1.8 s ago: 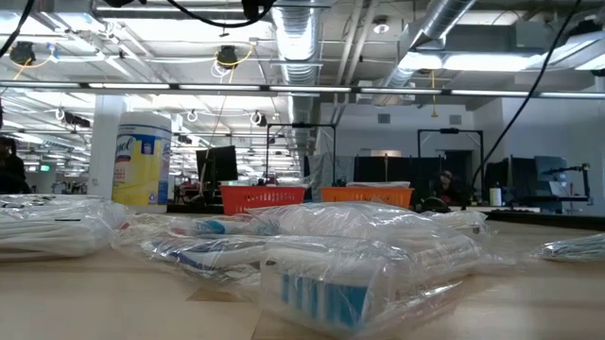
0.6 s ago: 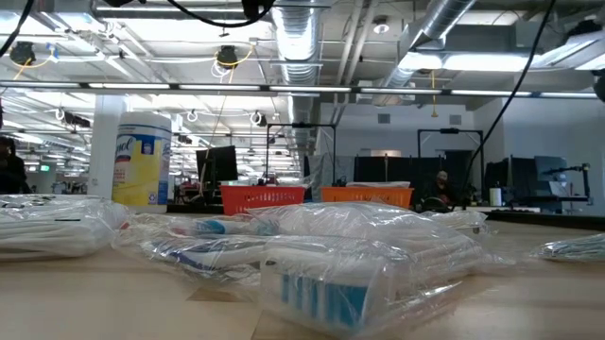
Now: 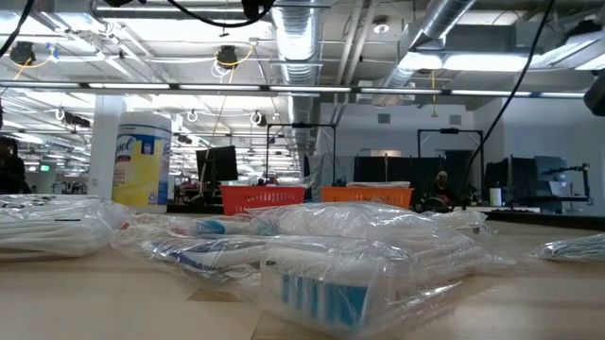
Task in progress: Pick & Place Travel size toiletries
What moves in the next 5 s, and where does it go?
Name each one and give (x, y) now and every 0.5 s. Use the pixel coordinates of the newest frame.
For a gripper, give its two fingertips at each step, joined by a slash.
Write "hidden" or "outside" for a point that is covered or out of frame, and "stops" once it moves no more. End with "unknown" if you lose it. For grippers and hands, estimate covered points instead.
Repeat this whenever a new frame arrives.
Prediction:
wrapped dark-blue toothbrush: (272, 276) (272, 276) (272, 276) (272, 276) (272, 276) (272, 276) (272, 276) (272, 276) (272, 276) (272, 276) (260, 277)
robot's left gripper: outside outside outside (312, 16)/outside (309, 37)/(317, 4) (305, 56)/(315, 32) (285, 104)/(289, 84) (268, 90)/(266, 69) (232, 148)/(222, 143) (229, 200)/(215, 195) (236, 227)/(223, 225)
robot's right gripper: outside outside outside outside outside (337, 9)/(338, 13) outside outside outside outside outside

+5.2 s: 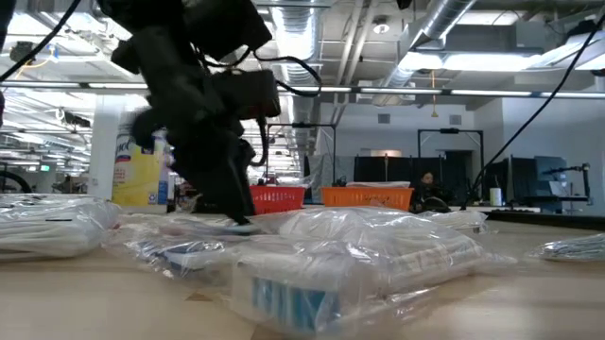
wrapped light-blue toothbrush: (225, 228) (233, 226) (238, 226) (238, 226) (248, 196) (265, 120) (266, 53) (253, 14) (219, 4) hidden hidden
robot's left gripper: (255, 223)/(249, 224) (266, 169)/(260, 170) (262, 213)/(253, 224) (258, 220)/(256, 222) (267, 187)/(267, 187) (271, 101)/(271, 101) (270, 51)/(270, 51) outside outside stops

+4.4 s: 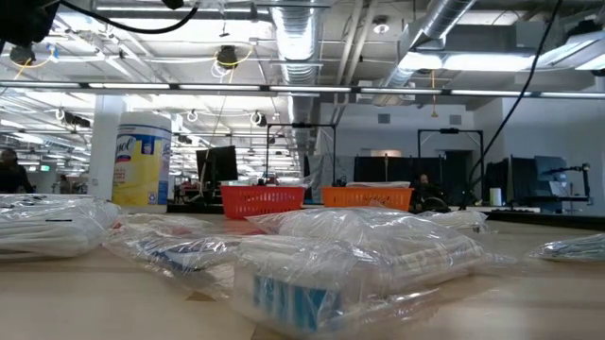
wrapped light-blue toothbrush: hidden hidden (214, 4) (213, 4) (212, 4) (228, 10) (267, 23) (308, 51) (304, 64) hidden hidden
robot's left gripper: outside outside outside outside outside outside outside outside outside (242, 1)/outside (228, 8)/outside
robot's right gripper: outside outside outside outside outside outside (254, 21)/(254, 21) (330, 75)/(330, 75) (320, 95)/(320, 94) (295, 49)/(295, 48) outside

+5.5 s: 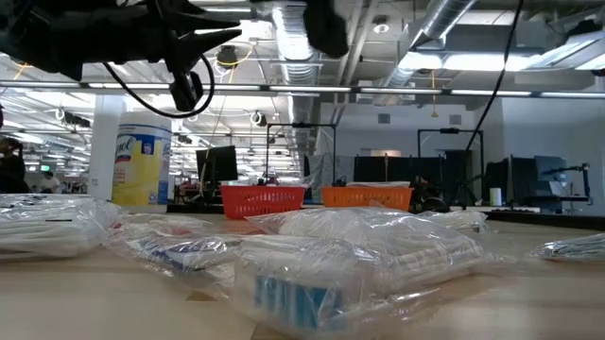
wrapped light-blue toothbrush: hidden hidden hidden (225, 2) (226, 5) (226, 9) (228, 36) (218, 13) (219, 7) (224, 11) (227, 15)
robot's left gripper: (240, 27)/(238, 21) (231, 44)/(220, 10) (232, 20)/outside (238, 29)/outside (239, 30)/outside (236, 19)/(232, 4) (236, 18)/(235, 17) outside outside outside outside
robot's right gripper: outside outside outside (237, 11)/(237, 8) (237, 16)/(237, 13) (238, 23)/(238, 20) (240, 32)/(240, 20) (253, 25)/(256, 14) (272, 7)/outside (279, 2)/outside (283, 14)/(286, 11)

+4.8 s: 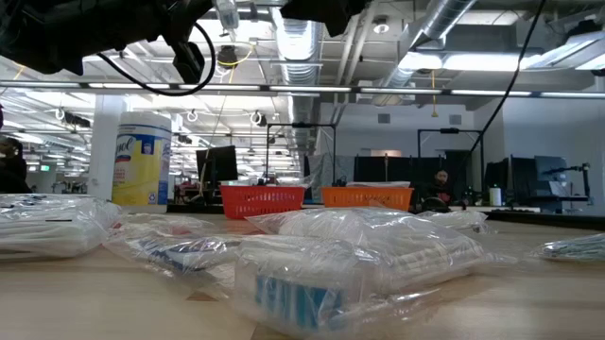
wrapped light-blue toothbrush: (227, 14) (228, 16) (228, 17) (229, 21) (240, 34) (273, 54) (275, 98) (276, 141) (274, 164) (272, 172) (272, 175)
robot's left gripper: outside outside outside outside (239, 22)/(239, 21) (279, 31)/(279, 30) (298, 95)/(298, 95) (285, 144)/(286, 144) (273, 169)/(273, 169) stops
robot's right gripper: (283, 11)/(287, 7) (279, 2)/(283, 1) (291, 15)/(292, 18) (306, 45)/(307, 50) (337, 38)/(337, 44) (389, 4)/(389, 10) (394, 18)/(395, 23) (396, 34)/(398, 38) stops

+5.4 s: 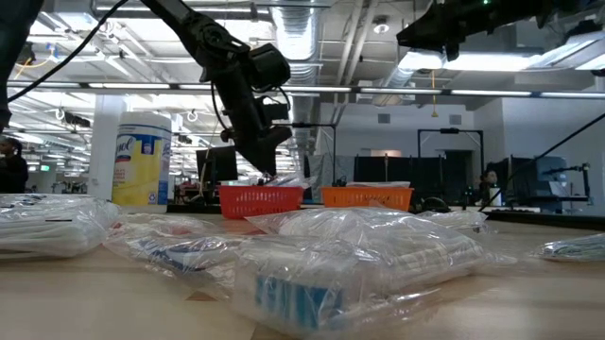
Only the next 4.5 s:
robot's left gripper: (264, 169)/(273, 172) (268, 167)/(280, 171) (280, 159)/(291, 162) (294, 150)/(305, 151) (304, 143)/(313, 143) (307, 135)/(316, 130) (299, 129)/(308, 119) (275, 174)/(287, 165) (293, 146)/(301, 125) (177, 131)/(178, 102)
robot's right gripper: (396, 36)/(398, 40) (396, 36)/(398, 40) (396, 36)/(398, 40) (397, 38)/(398, 42) (397, 41)/(399, 45) (394, 53)/(395, 57) (370, 56)/(369, 60) (379, 74)/(376, 79) (404, 35)/(395, 43) (404, 43)/(395, 50)

